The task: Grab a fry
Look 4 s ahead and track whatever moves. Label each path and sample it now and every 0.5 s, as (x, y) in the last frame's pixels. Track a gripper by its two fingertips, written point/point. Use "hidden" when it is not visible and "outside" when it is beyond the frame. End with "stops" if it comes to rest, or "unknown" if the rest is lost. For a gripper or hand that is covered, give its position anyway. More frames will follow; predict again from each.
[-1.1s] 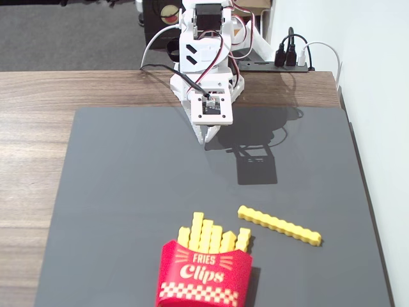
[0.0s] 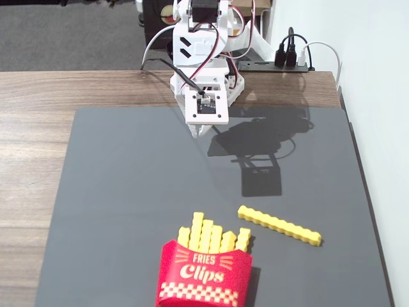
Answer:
yellow crinkle-cut fry: (279, 226) (279, 226) (279, 226) (279, 226) (279, 226) (279, 226) (278, 227) (273, 219) (251, 185)
gripper: (197, 136)/(197, 136) (199, 145)/(200, 145) (214, 171)/(214, 171) (232, 196)/(248, 185) (237, 218)/(259, 200) (243, 224)/(255, 214) (244, 224)/(248, 221) (249, 204)/(254, 202) (233, 157)/(239, 157)

